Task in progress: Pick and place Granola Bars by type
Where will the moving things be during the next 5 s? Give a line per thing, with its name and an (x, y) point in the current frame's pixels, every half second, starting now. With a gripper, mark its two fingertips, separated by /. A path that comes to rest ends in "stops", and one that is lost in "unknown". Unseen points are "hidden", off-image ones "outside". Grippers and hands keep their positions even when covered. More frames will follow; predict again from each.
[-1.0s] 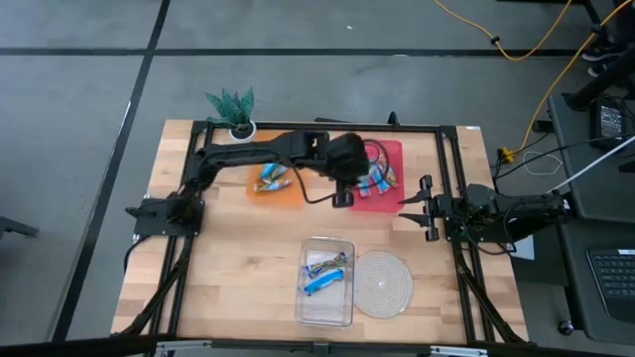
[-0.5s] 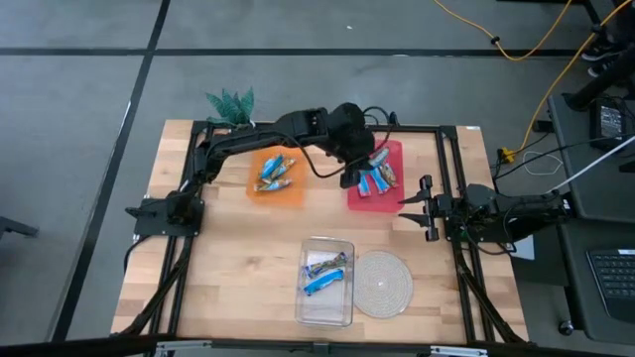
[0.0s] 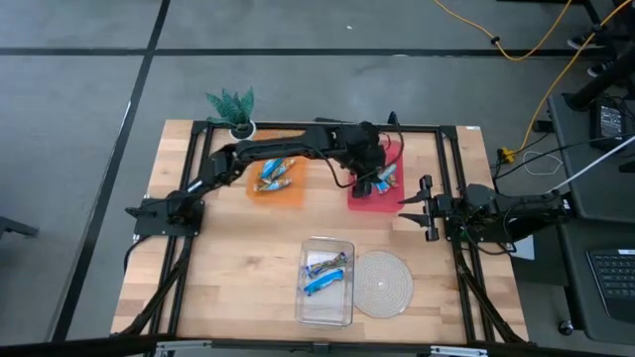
red and silver granola bar: (383, 175) (380, 181) (377, 186) (376, 193) (377, 198) stops
robot's left gripper: (381, 178)/(380, 180) (379, 182)/(379, 184) (374, 188)/(374, 190) (373, 185)/(374, 193) (376, 172)/(377, 185) (344, 164)/(339, 182) (296, 161)/(290, 180) (252, 162)/(253, 179) (241, 161)/(244, 176) (253, 191)/(252, 207) (252, 199)/(251, 215)

